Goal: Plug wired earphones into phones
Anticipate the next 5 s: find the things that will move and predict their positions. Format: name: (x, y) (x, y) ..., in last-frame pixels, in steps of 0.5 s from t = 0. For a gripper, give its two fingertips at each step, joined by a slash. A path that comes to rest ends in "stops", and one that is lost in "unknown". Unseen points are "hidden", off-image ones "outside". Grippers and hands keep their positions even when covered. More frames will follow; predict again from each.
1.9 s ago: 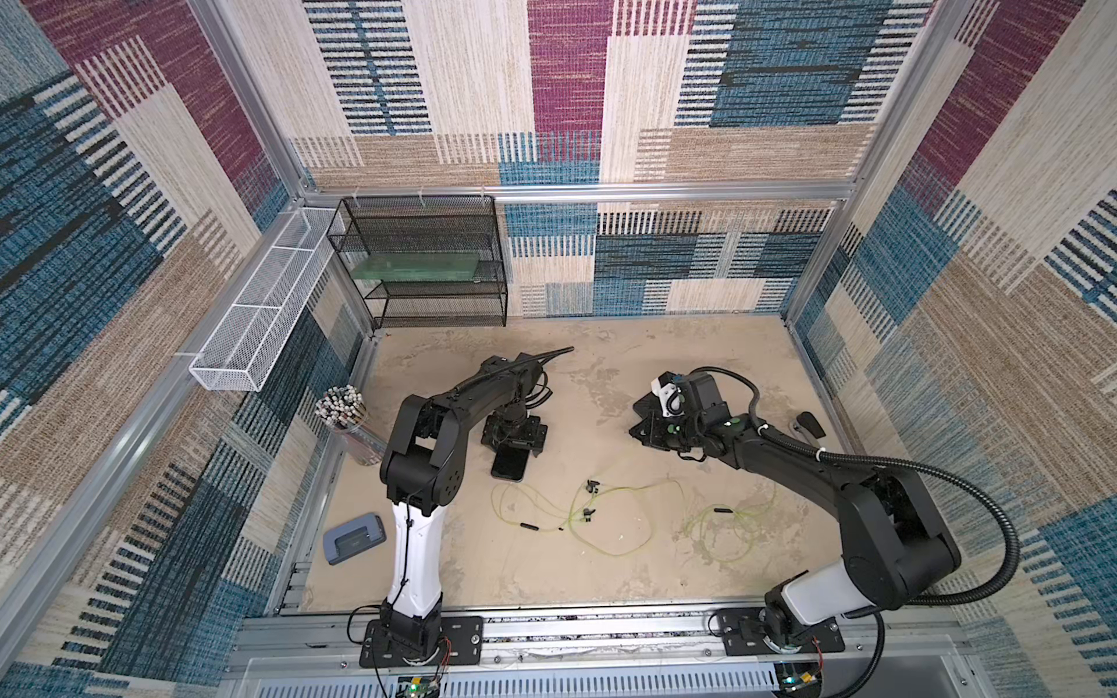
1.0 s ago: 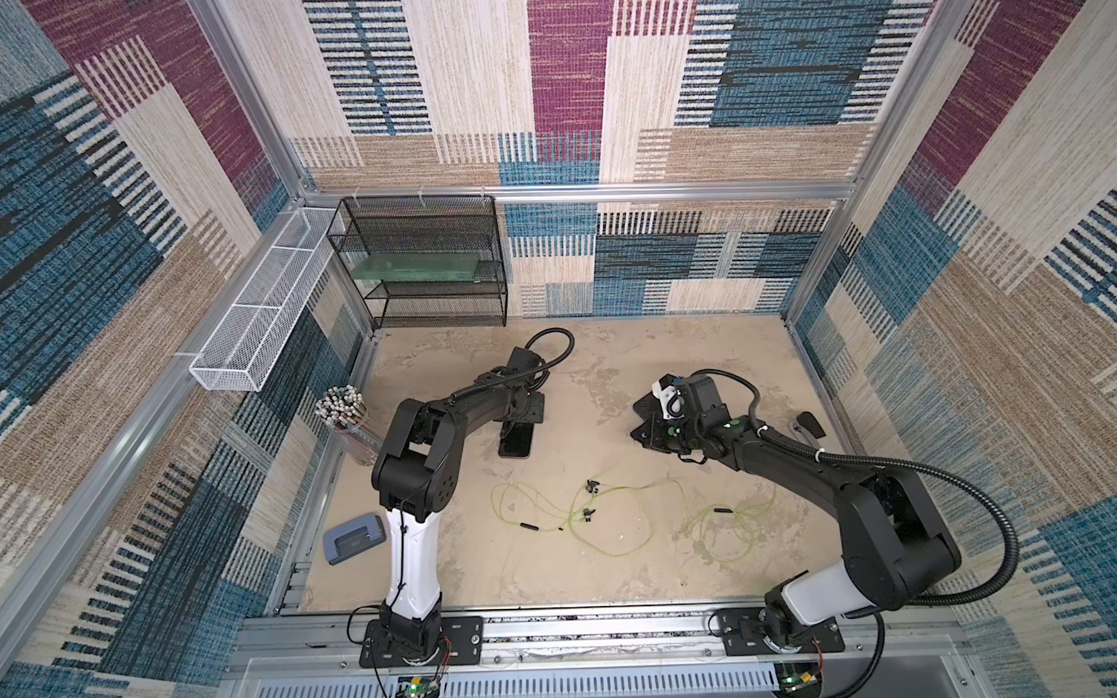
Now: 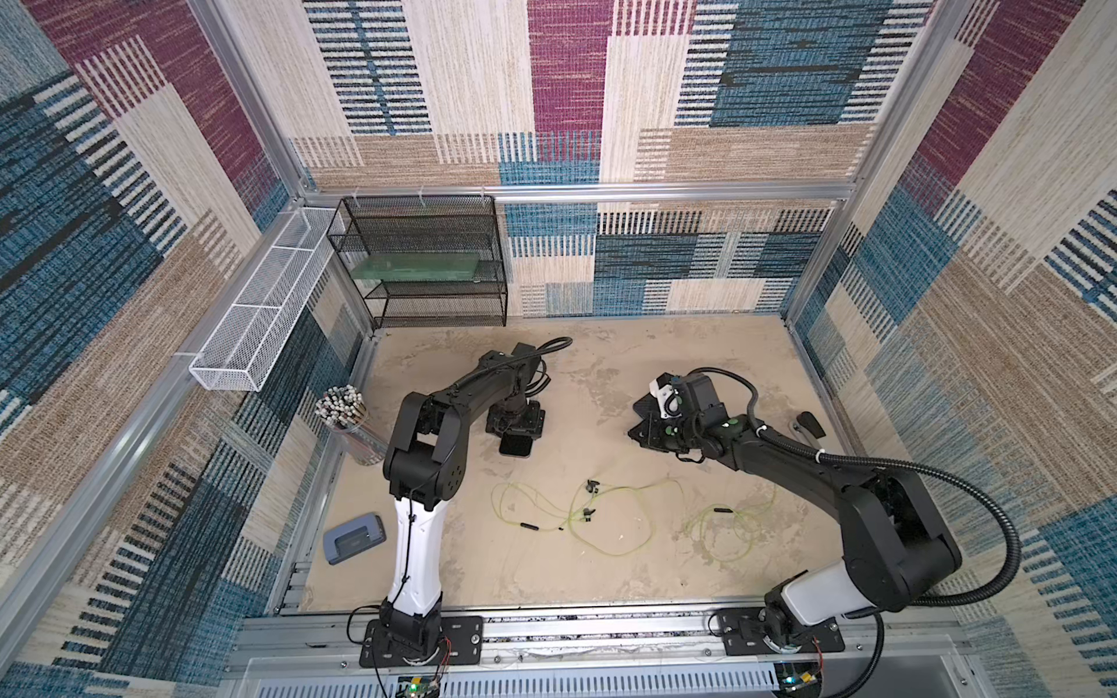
black smartphone: (518, 429) (518, 429) (518, 428) (522, 439) (526, 446) stops
robot's left gripper: (504, 441)/(536, 444) (504, 440)/(539, 443) (511, 436)/(536, 436) (519, 451)/(542, 437) (526, 462)/(539, 437) (531, 462)/(540, 435) stops
robot's right gripper: (631, 434)/(633, 434) (629, 435)/(631, 436) (627, 437)/(629, 438) (610, 453)/(612, 453) (573, 461)/(574, 461) stops

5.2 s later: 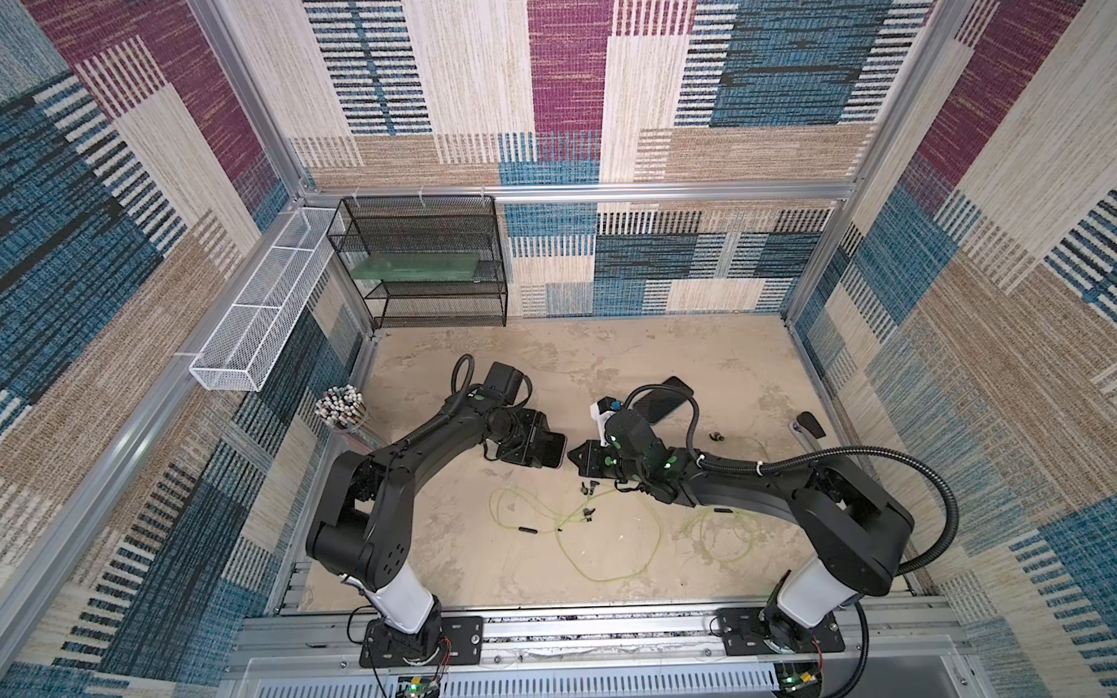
robot's right gripper: (570, 455)/(572, 455) (572, 455)/(574, 455) (572, 456)/(574, 456) (573, 456)/(575, 456) (572, 454)/(573, 455) (572, 454)/(573, 454) (573, 452)/(574, 452) (573, 453)/(575, 453) (569, 452)/(571, 453) (568, 453)/(569, 453) (590, 432)/(615, 441)

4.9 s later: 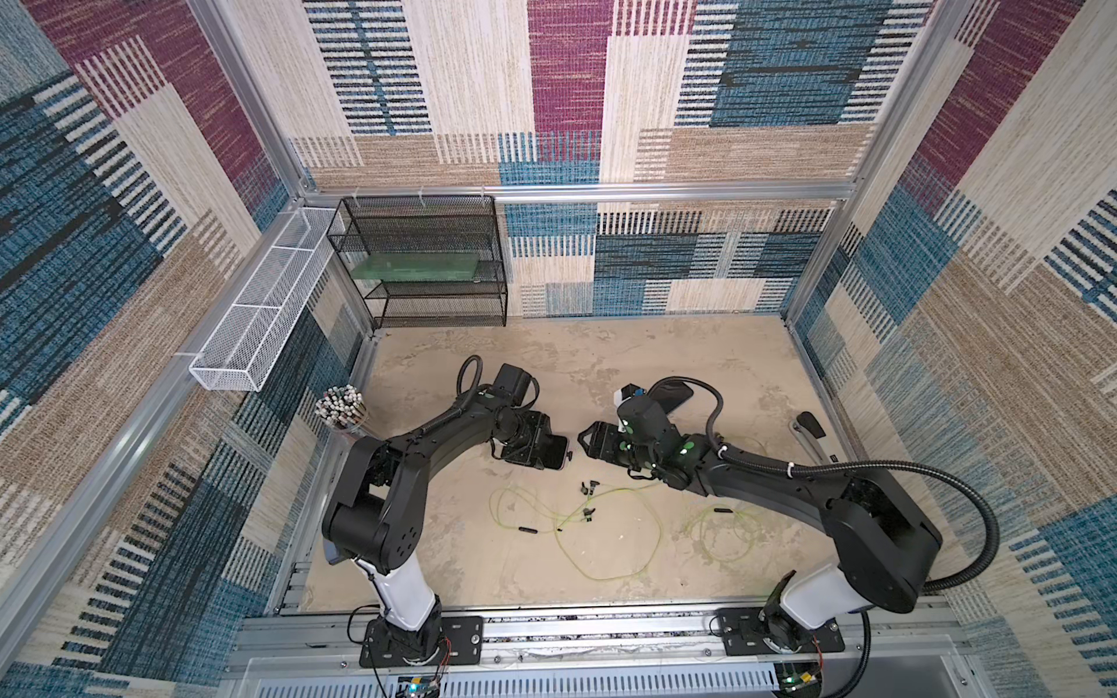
black smartphone: (536, 447) (506, 428) (480, 427) (462, 428) (466, 429) (473, 431) stops
green wired earphones: (574, 520) (566, 512) (551, 510) (539, 511) stops
robot's left gripper: (541, 462)/(548, 435) (500, 444)/(520, 426) (473, 429)/(500, 421) (444, 435)/(471, 427) (459, 443)/(484, 436) (460, 430)/(500, 415) (514, 399)/(542, 376) (577, 392)/(591, 368) (587, 389)/(593, 372) (588, 385)/(591, 377) (589, 384)/(590, 381)
robot's right gripper: (581, 437)/(604, 444) (664, 412)/(693, 429) (654, 431)/(675, 431) (612, 465)/(626, 454) (634, 500)/(653, 486) (645, 487)/(646, 486) (630, 436)/(630, 436) (607, 421)/(608, 421) (608, 413)/(608, 413) (610, 416)/(610, 416) (612, 421)/(612, 421)

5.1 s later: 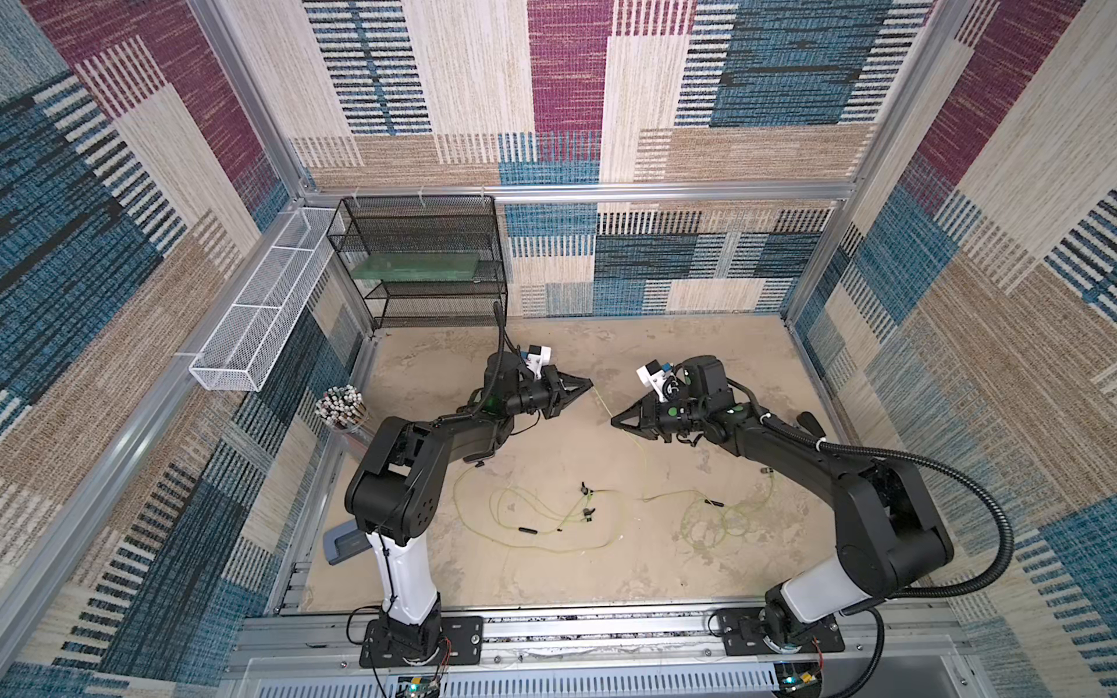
robot's left gripper: (589, 384)/(590, 382) (600, 382)/(600, 382) (613, 397)/(613, 397) (621, 393)/(621, 393) (622, 391)/(622, 390) (625, 393)/(627, 383) (566, 376)/(573, 361) (551, 413)/(563, 398) (554, 411)/(563, 395) (573, 404)/(581, 382) (595, 403)/(600, 383)
robot's right gripper: (612, 422)/(613, 422) (625, 400)/(632, 409) (625, 392)/(627, 395) (621, 392)/(622, 396) (623, 392)/(623, 393) (628, 393)/(629, 394) (605, 436)/(626, 434) (605, 473)/(611, 470) (610, 467)/(611, 467) (605, 410)/(605, 410) (620, 391)/(620, 391)

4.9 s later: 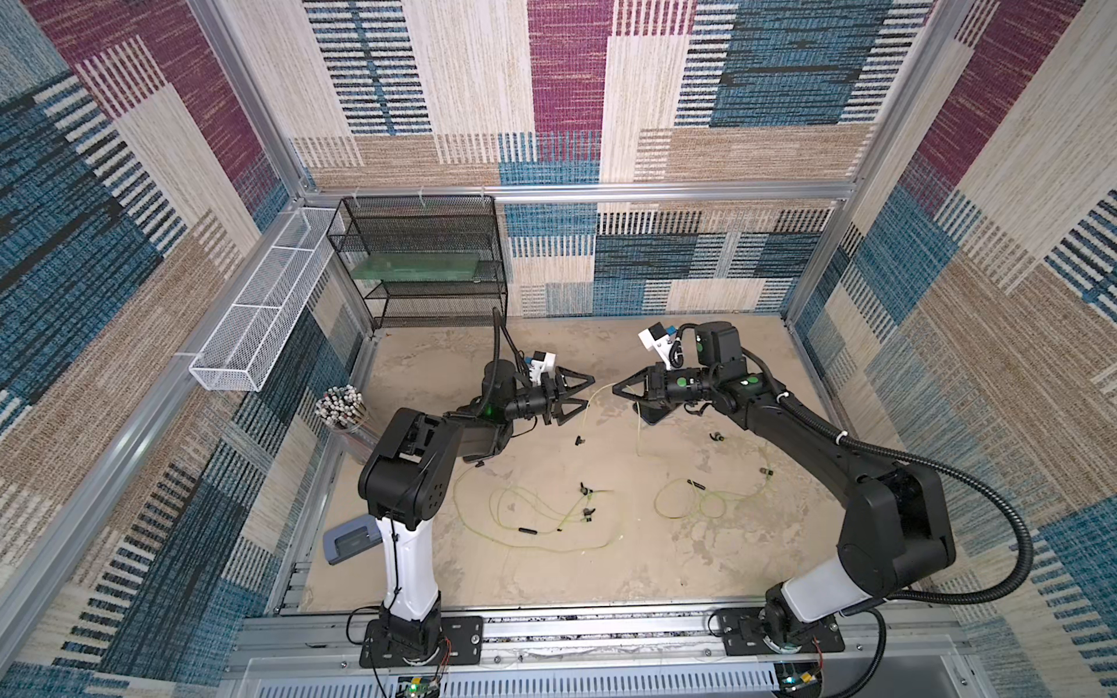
robot's left gripper: (589, 402)/(594, 380) (607, 409)/(609, 392) (597, 407)/(605, 387) (571, 414)/(584, 395) (557, 427)/(571, 409) (556, 431)/(570, 413) (556, 432)/(570, 414) (556, 433)/(571, 415) (557, 432)/(571, 414) (576, 385)/(596, 370) (613, 378)/(637, 369)
robot's right gripper: (614, 390)/(614, 390) (645, 389)/(646, 389) (657, 439)/(666, 445) (651, 415)/(677, 415) (620, 447)/(632, 439) (616, 460)/(627, 453) (616, 462)/(622, 458) (617, 458)/(623, 455) (620, 458)/(622, 456) (661, 417)/(663, 417) (729, 376)/(730, 377)

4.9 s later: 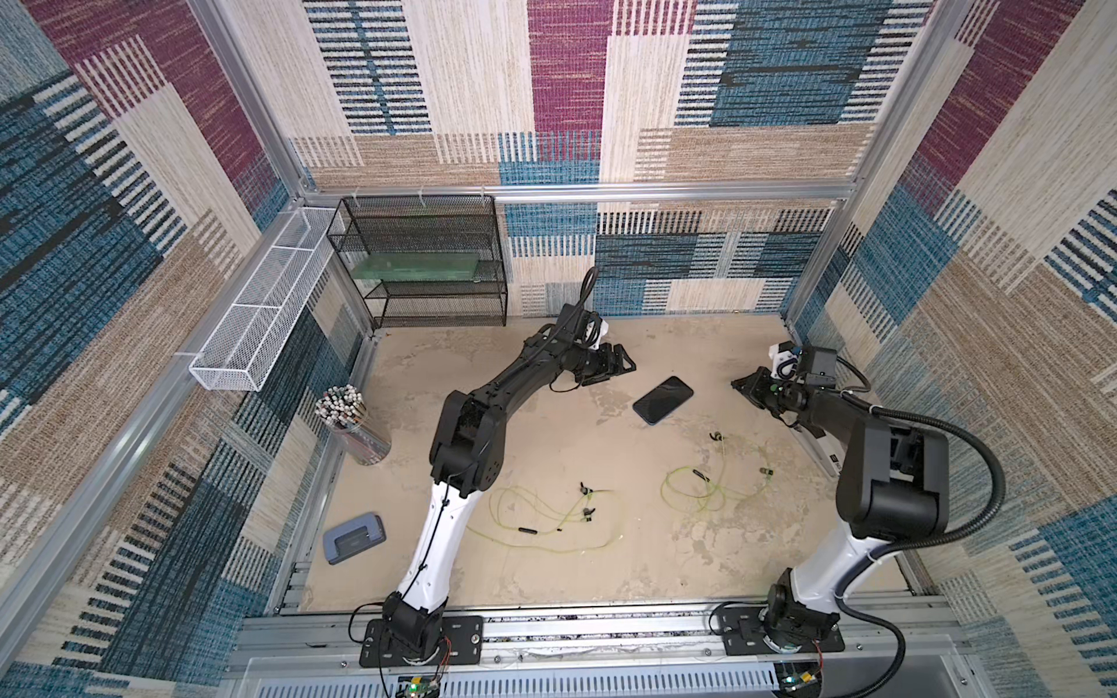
dark blue-edged smartphone: (663, 400) (663, 400) (642, 414) (630, 429) (626, 426) (621, 422) (614, 422) (607, 422) stops
green wired earphones: (714, 469) (714, 461) (710, 461) (714, 462) (713, 466) (712, 469) (708, 479) (704, 488) stops
robot's left gripper: (610, 375)/(635, 366) (616, 387)/(641, 378) (605, 381)/(632, 373) (618, 398)/(655, 409) (618, 417)/(652, 438) (618, 414)/(637, 421) (589, 413)/(612, 412) (579, 420)/(600, 407) (588, 423)/(603, 404) (584, 423)/(600, 406) (589, 410)/(628, 396)
robot's right gripper: (734, 383)/(735, 384) (697, 374)/(698, 375) (664, 390)/(665, 391) (708, 387)/(709, 388) (707, 404)/(708, 405) (697, 410)/(699, 411) (664, 432)/(666, 433) (633, 456)/(635, 457) (637, 453)/(639, 453) (647, 448)/(649, 449) (664, 433)/(666, 434)

